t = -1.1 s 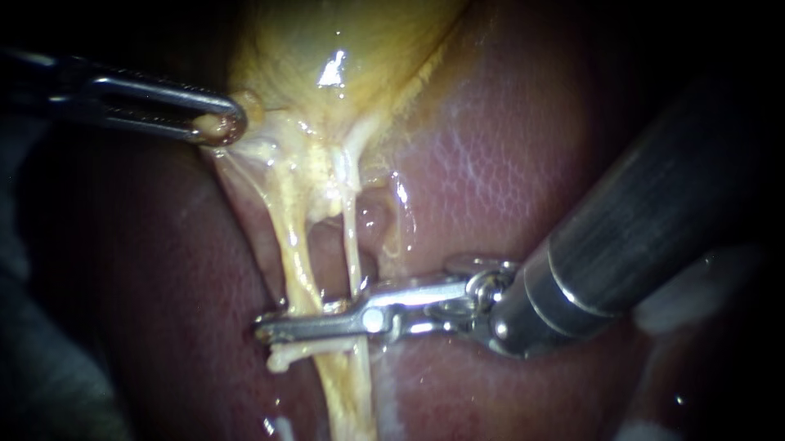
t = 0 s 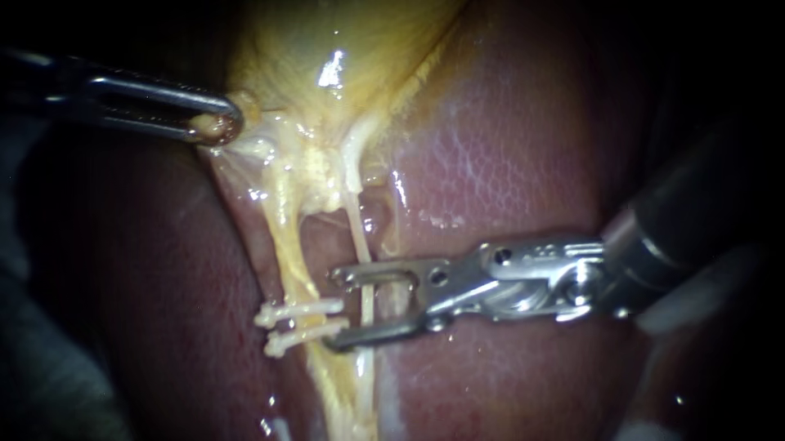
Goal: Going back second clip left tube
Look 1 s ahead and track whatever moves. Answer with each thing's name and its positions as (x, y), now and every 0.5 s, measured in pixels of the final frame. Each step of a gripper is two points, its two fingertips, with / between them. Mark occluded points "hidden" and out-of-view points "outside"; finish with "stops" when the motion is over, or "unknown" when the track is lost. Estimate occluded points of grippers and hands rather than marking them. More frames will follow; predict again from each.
white surgical clip: (298, 311) (297, 311) (314, 315)
yellow gallbladder with ducts: (331, 120) (331, 120) (350, 125)
left gripper: (242, 116)/(237, 132) (242, 116)/(237, 132) (267, 125)/(261, 141)
right gripper: (334, 276)/(329, 342) (440, 240)/(444, 327) (475, 209)/(476, 296)

